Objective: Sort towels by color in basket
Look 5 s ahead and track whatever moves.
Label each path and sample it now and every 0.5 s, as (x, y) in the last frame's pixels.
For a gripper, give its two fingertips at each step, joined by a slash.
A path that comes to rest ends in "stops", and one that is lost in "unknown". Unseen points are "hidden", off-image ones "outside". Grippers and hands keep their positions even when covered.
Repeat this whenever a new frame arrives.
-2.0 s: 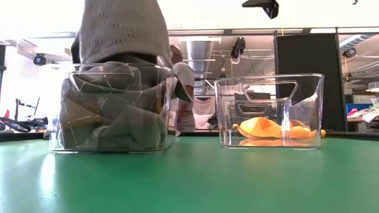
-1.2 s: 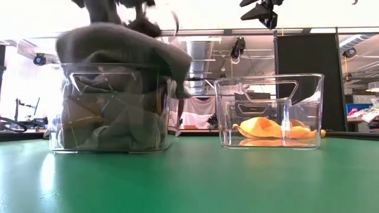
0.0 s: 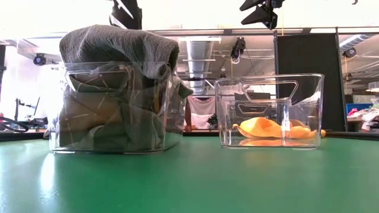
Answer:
dark gray towel: (121, 54) (129, 83) (127, 75) (127, 73) (123, 70) (121, 68) (120, 66) (120, 66) (123, 84) (122, 71) (122, 70)
clear plastic basket: (115, 108) (114, 110) (112, 110) (112, 110) (107, 109) (104, 109) (102, 108) (102, 108) (105, 109) stops
bright orange towel: (276, 130) (276, 130) (276, 130) (276, 130) (276, 130) (276, 130) (276, 130) (276, 130) (276, 130) (276, 130) (272, 120)
left gripper: (129, 40)/(136, 39) (118, 98)/(126, 98) (122, 75)/(130, 75) (135, 72)/(141, 71) (128, 81)/(135, 80) (130, 68)/(137, 67) (136, 49)/(143, 46) (123, 62)/(129, 61) (115, 104)/(123, 104) (134, 63)/(142, 59) (148, 44)/(153, 35)
right gripper: (240, 23)/(239, 9) (244, 27)/(242, 13) (245, 27)/(243, 14) (245, 27)/(243, 14) (247, 30)/(245, 16) (248, 31)/(245, 18) (248, 32)/(245, 20) (254, 37)/(250, 24) (271, 76)/(256, 72) (274, 116)/(253, 116) (272, 118)/(258, 118)

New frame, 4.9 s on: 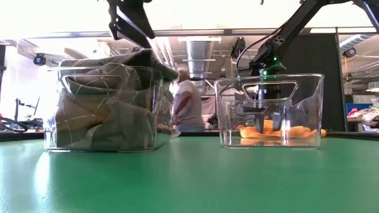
clear plastic basket: (269, 112) (269, 112) (269, 112) (269, 112) (270, 112) (271, 111) (278, 109) stops
bright orange towel: (278, 131) (248, 76) (231, 37) (259, 64) (266, 110) (267, 120) (272, 121) stops
golden yellow towel: hidden hidden hidden hidden hidden hidden hidden hidden (113, 74) (131, 53) (125, 51)
left gripper: (149, 49)/(155, 38) (142, 27)/(146, 22) (132, 9)/(136, 8) (110, 17)/(115, 15) (80, 66)/(92, 59) (82, 99)/(100, 97) (90, 123)/(110, 122) (100, 122)/(108, 122) (102, 63)/(106, 63) outside outside
right gripper: (276, 133)/(260, 133) (258, 60)/(250, 59) (246, 4)/(244, 3) (257, 29)/(255, 27) (262, 89)/(258, 87) (258, 108)/(253, 106) (243, 74)/(240, 72) (237, 41)/(233, 38) (214, 22)/(208, 10) outside outside

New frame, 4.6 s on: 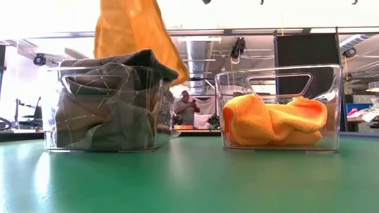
golden yellow towel: (135, 47) (122, 52) (109, 56) (132, 44) (231, 34) (257, 39) (259, 47) (262, 60) (263, 77) (274, 76) (276, 92)
right gripper: outside outside (116, 6)/(114, 0) outside outside outside outside outside (252, 68)/(246, 66) (275, 56)/(270, 54) (278, 89)/(272, 88)

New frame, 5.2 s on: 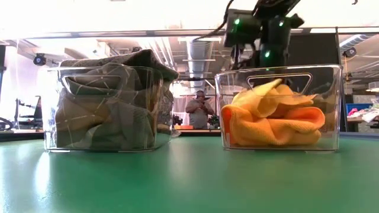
clear plastic basket: (280, 109) (279, 109) (278, 108) (280, 108) (287, 108) (288, 108) (288, 108) (288, 108) (288, 108) (287, 108) (284, 108)
bright orange towel: (272, 126) (273, 127) (274, 127) (276, 128) (284, 128) (285, 128) (285, 128) (285, 128) (285, 128) (285, 129) (281, 131)
golden yellow towel: (274, 104) (270, 103) (266, 102) (271, 108) (275, 103) (275, 102) (275, 102) (275, 102) (275, 102) (275, 103) (274, 110)
golden yellow towel: hidden hidden hidden hidden hidden hidden hidden hidden (330, 32) (249, 30) (258, 69)
left gripper: outside outside outside outside (65, 12)/(69, 11) (66, 14)/(70, 13) (59, 3)/(63, 3) outside outside outside outside
right gripper: (272, 115)/(266, 114) (259, 105)/(253, 104) (245, 95)/(240, 94) (254, 104)/(248, 103) (267, 62)/(263, 60) outside outside outside outside outside outside

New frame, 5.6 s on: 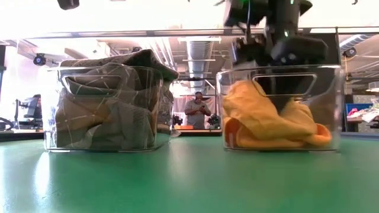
golden yellow towel: (272, 118) (269, 115) (266, 112) (266, 112) (266, 112) (266, 112) (266, 112) (266, 112) (266, 112) (266, 112) hidden
peach checked towel: hidden hidden hidden hidden hidden hidden hidden (207, 34) (259, 29) (264, 26) (264, 31)
right gripper: (282, 116)/(276, 114) (272, 88)/(264, 80) (262, 60)/(251, 47) (262, 47)/(256, 30) (261, 34)/(258, 15) outside outside outside outside outside outside

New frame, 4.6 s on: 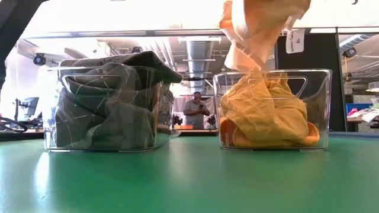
dark gray towel: (124, 72) (124, 72) (124, 72) (124, 72) (124, 72) (124, 72) (124, 72) (124, 72) (113, 77) (104, 79) (113, 70)
clear plastic basket: (107, 109) (107, 109) (107, 109) (107, 109) (107, 109) (107, 109) (107, 109) (107, 109) (99, 109) (90, 108) (96, 108)
clear plastic basket: (273, 110) (273, 110) (273, 110) (275, 110) (279, 111) (281, 112) (281, 112) (280, 112) (280, 112) (282, 112) (286, 112)
bright orange towel: (269, 133) (269, 133) (269, 134) (272, 136) (276, 138) (277, 137) (277, 137) (276, 137) (276, 137) (278, 137) (281, 137)
golden yellow towel: (264, 110) (264, 112) (264, 115) (270, 126) (276, 133) (277, 129) (277, 130) (277, 130) (277, 130) (279, 131) (283, 132)
peach checked towel: (262, 25) (265, 33) (268, 41) (272, 81) (277, 104) (280, 92) (282, 103) (282, 103) (281, 103) (284, 105) (288, 106)
left gripper: outside outside outside outside outside outside outside outside (98, 86)/(106, 85) (90, 92)/(98, 91) (115, 60)/(122, 58)
right gripper: outside outside (266, 33)/(262, 31) (272, 88)/(267, 86) (285, 124)/(279, 122) (281, 62)/(276, 60) (271, 92)/(265, 90) (260, 74)/(255, 72) (253, 66)/(249, 64) (264, 85)/(259, 83) (269, 82)/(264, 80)

